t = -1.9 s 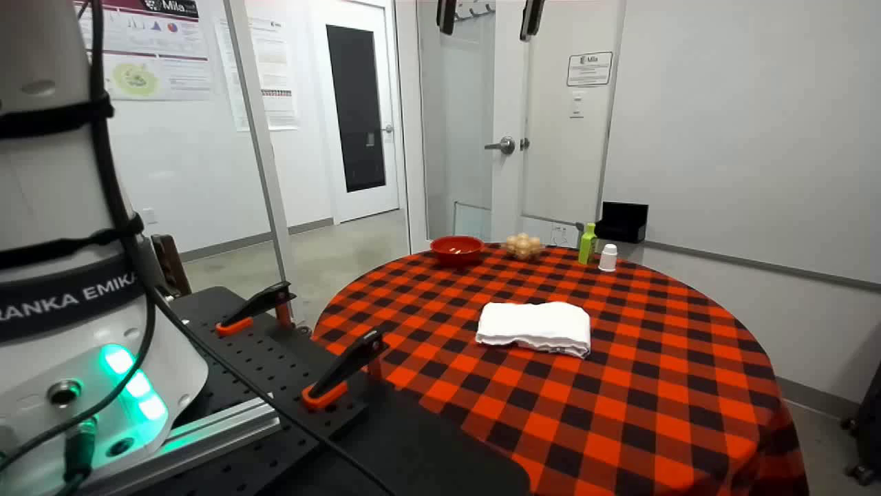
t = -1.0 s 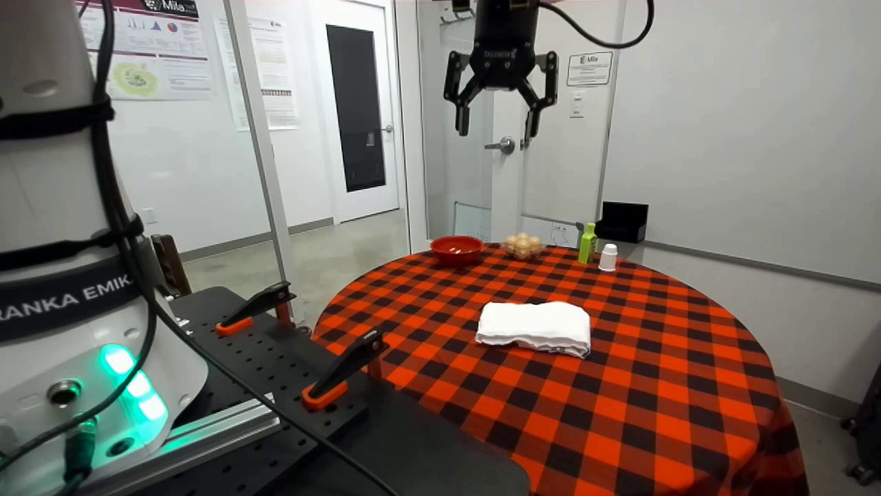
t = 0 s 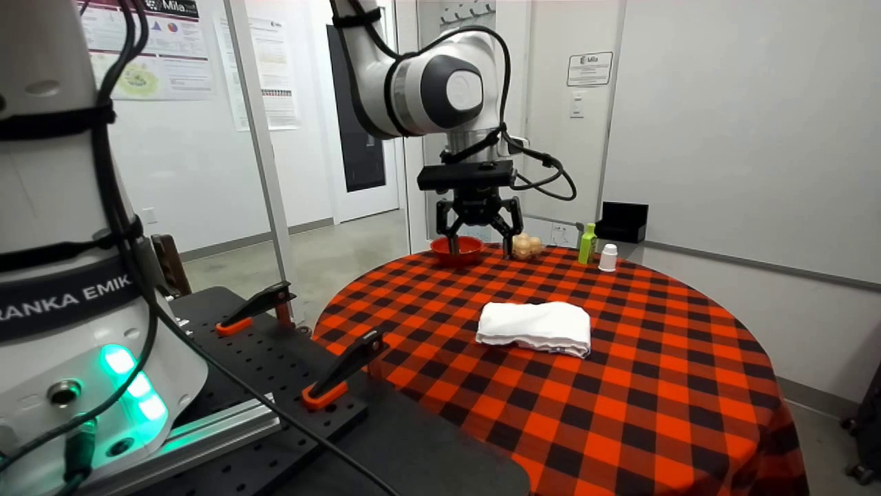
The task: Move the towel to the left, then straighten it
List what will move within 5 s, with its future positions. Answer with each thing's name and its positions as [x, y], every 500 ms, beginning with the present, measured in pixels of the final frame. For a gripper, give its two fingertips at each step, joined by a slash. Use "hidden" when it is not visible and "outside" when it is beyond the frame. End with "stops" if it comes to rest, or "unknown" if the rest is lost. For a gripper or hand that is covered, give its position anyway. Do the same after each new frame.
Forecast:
white towel with blue stripes: [534, 328] [534, 328] [534, 328] [533, 327] [531, 326] [529, 325] [508, 310] [474, 283] [453, 263] [446, 252] [418, 233]
gripper: [506, 257]/[459, 256] [517, 286]/[474, 287] [527, 296]/[487, 299] [502, 311]/[464, 313] [511, 325]/[476, 327] [496, 322]/[483, 322] [469, 294]/[468, 294] [438, 244]/[436, 244] [423, 211]/[422, 211] [428, 199]/[427, 199] [407, 179]/[406, 178]

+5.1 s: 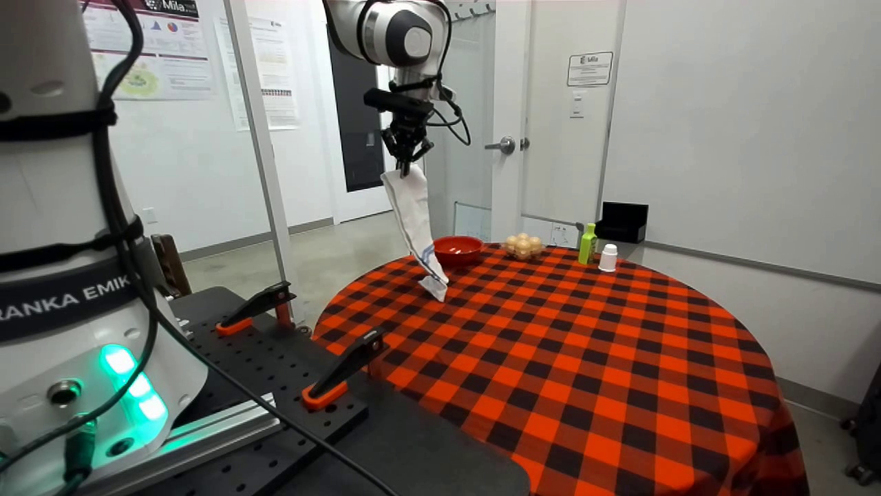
white towel with blue stripes: [414, 230] [390, 226] [357, 226] [339, 226] [322, 226] [309, 228] [359, 257] [386, 277] [406, 289] [428, 300] [438, 304]
gripper: [403, 177]/[402, 177] [378, 173]/[376, 173] [349, 166]/[348, 165] [314, 166]/[313, 166] [286, 160]/[284, 160] [302, 163]/[300, 162] [361, 196]/[359, 196] [412, 229]/[411, 229] [464, 252]/[463, 252] [491, 268]/[486, 268] [515, 266]/[488, 265]

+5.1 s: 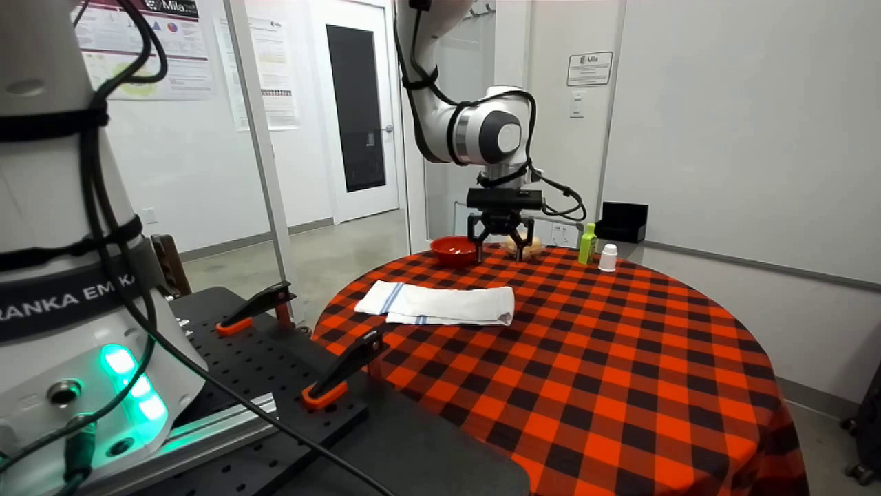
gripper: [516, 262]/[483, 261] [464, 255]/[427, 248] [413, 252]/[376, 245] [405, 258]/[368, 258] [398, 255]/[361, 258] [382, 267]/[345, 271] [393, 282]/[358, 286] [391, 275]/[360, 277] [383, 290]/[352, 292] [382, 295]/[350, 298] [382, 301]/[356, 303]

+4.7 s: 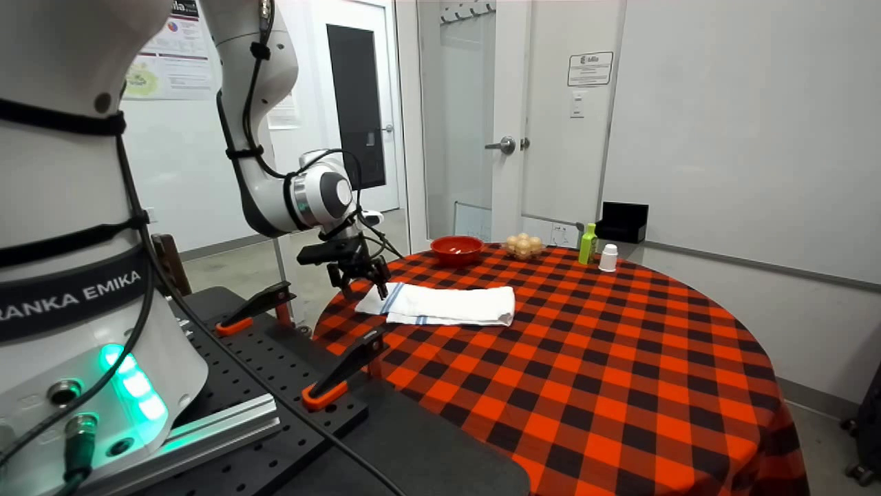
white towel with blue stripes: [438, 304] [441, 304] [445, 303] [449, 300] [459, 295] [483, 293] [513, 295] [518, 297] [521, 300] [522, 306] [526, 309]
gripper: [382, 297]/[351, 299] [382, 306]/[364, 307] [383, 303]/[381, 304] [413, 278]/[410, 279] [469, 247]/[467, 248] [534, 217]/[532, 218] [580, 213]/[577, 215] [610, 228]/[607, 229] [631, 241]/[628, 242] [630, 279]/[626, 279] [651, 301]/[647, 302]

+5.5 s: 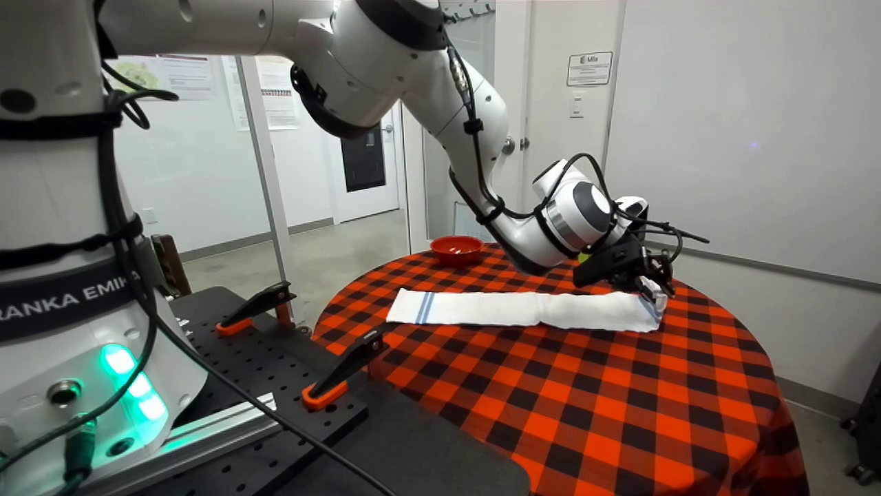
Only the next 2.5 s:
gripper: [667, 293]/[651, 298] [682, 283]/[644, 296] [636, 304]/[599, 306] [598, 238]/[561, 236] [569, 199]/[527, 191] [531, 175]/[488, 163]

